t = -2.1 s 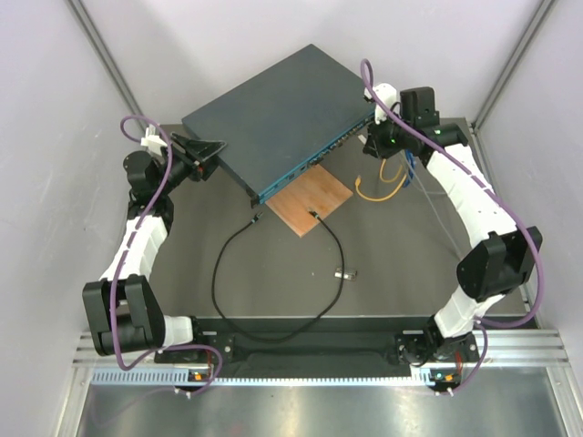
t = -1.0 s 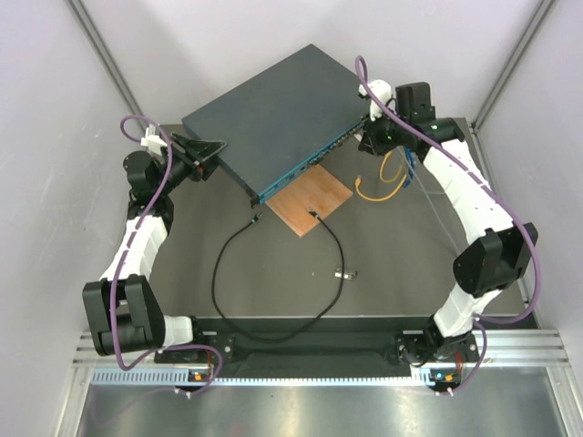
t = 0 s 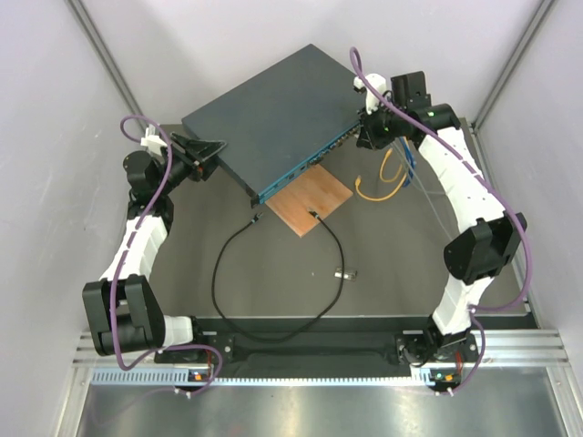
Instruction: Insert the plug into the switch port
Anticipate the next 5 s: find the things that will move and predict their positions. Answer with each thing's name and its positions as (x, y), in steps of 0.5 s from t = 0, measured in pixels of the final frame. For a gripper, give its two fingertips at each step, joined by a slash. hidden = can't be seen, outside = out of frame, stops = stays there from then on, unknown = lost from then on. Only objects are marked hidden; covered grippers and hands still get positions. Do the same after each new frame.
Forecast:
robot's right gripper: (358, 143)/(360, 142) (353, 139)/(355, 137) (351, 145)/(362, 136) (367, 142)/(370, 139) (360, 137)/(363, 136) (356, 134)/(358, 133) (354, 133)/(356, 132) (354, 133)/(357, 131) (356, 175)/(370, 159) (364, 256)/(369, 243) (360, 277)/(362, 262)

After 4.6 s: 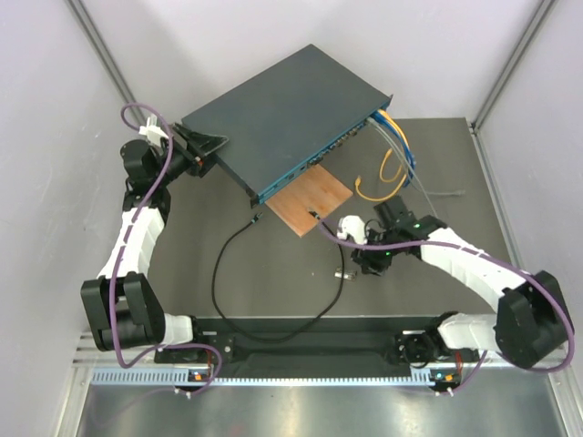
silver transceiver plug: (347, 271) (347, 271) (346, 270) (354, 261) hidden hidden (352, 233) (351, 242) (350, 249) stops
robot's left gripper: (222, 152)/(226, 138) (221, 152)/(226, 138) (220, 152)/(225, 137) (212, 149)/(216, 132) (163, 124)/(177, 108) (281, 128)/(292, 128) (341, 179)/(340, 216) (344, 223)/(331, 251) (346, 239)/(337, 255) (343, 247)/(343, 247) (345, 242)/(344, 243)
robot's right gripper: (363, 270)/(367, 256) (357, 277)/(360, 262) (349, 272)/(350, 269) (363, 271)/(363, 269) (384, 232)/(385, 230) (374, 180)/(375, 178) (358, 219)/(358, 217) (354, 246)/(354, 244) (351, 252)/(351, 250) (350, 260)/(349, 251) (349, 261)/(349, 257)

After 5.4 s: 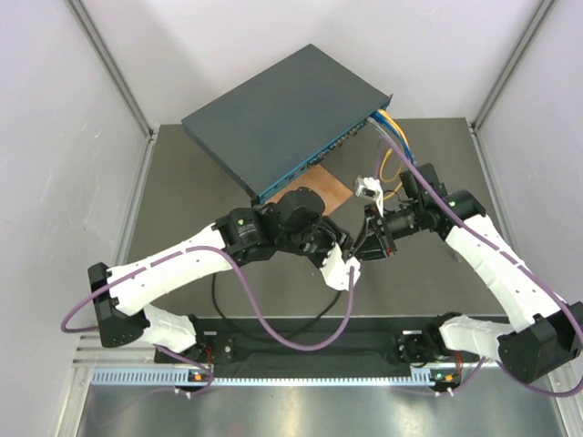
silver transceiver plug: (349, 251) hidden (375, 161) (374, 147) (369, 138) (366, 135) stops
robot's left gripper: (347, 235)/(341, 247) (327, 171)/(335, 206) (205, 126)/(227, 123) (207, 161)/(221, 145) (216, 160)/(224, 143) (220, 159)/(224, 148) stops
robot's right gripper: (348, 260)/(348, 258) (365, 224)/(367, 222) (377, 171)/(379, 168) (379, 159)/(382, 157) (374, 154)/(376, 152) (370, 149)/(372, 147) (366, 149)/(369, 147) stops

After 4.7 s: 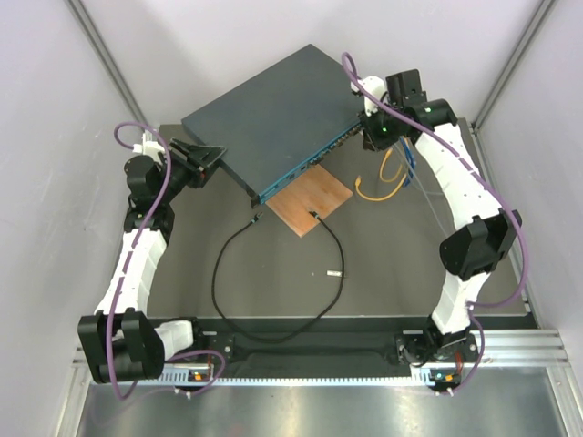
silver transceiver plug: (363, 134) (363, 134) (363, 134) (363, 134) (363, 135) (363, 134) (363, 134) (368, 136) (368, 146) (343, 164) (323, 175)
robot's left gripper: (220, 159)/(224, 148) (220, 160)/(224, 149) (220, 160)/(224, 149) (220, 160)/(224, 149) (220, 160)/(224, 149) (220, 160)/(224, 149) (220, 160)/(225, 147) (211, 162)/(218, 143) (194, 145)/(201, 135) (277, 142)/(282, 142) (316, 168)/(319, 167)
robot's right gripper: (364, 147)/(367, 145) (364, 147)/(367, 145) (364, 146)/(367, 144) (364, 147)/(367, 145) (364, 150)/(366, 148) (364, 144)/(367, 142) (364, 144)/(367, 142) (368, 146)/(370, 144) (380, 155)/(382, 152) (334, 181)/(335, 177) (320, 184)/(321, 180)

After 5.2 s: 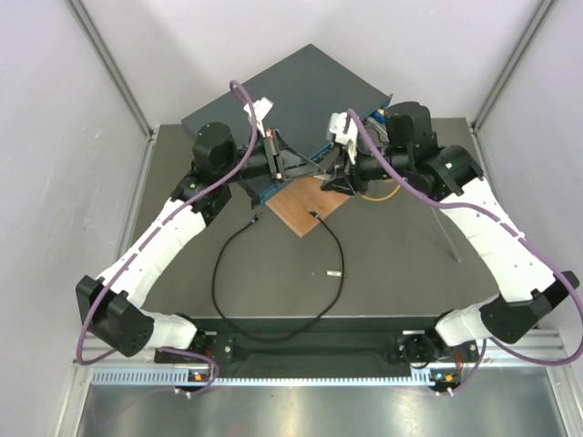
silver transceiver plug: (322, 177) (325, 179) (326, 176) (346, 161) (368, 146) (372, 141) (371, 140) (369, 140) (369, 139) (375, 134) (374, 134)
robot's left gripper: (322, 168)/(322, 168) (322, 171)/(322, 171) (323, 170)/(323, 170) (309, 154)/(316, 149) (203, 118)/(211, 108) (200, 157)/(208, 141) (210, 153)/(215, 139) (212, 149)/(214, 144) (211, 150)/(214, 143) (209, 169)/(215, 152) (221, 157)/(224, 146)
robot's right gripper: (320, 186)/(322, 179) (327, 188)/(330, 174) (330, 184)/(331, 176) (338, 171)/(339, 170) (382, 152)/(382, 152) (380, 148)/(381, 148) (379, 152)/(380, 151) (375, 149)/(376, 148) (375, 148)/(376, 148) (381, 143)/(382, 143) (381, 143)/(381, 142)

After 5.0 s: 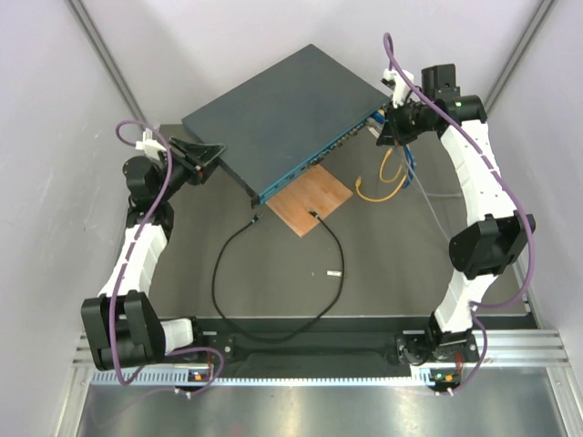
robot's right gripper: (380, 143)/(381, 142) (377, 143)/(378, 143) (376, 144)/(376, 143) (374, 147)/(374, 147) (371, 147)/(372, 147) stops

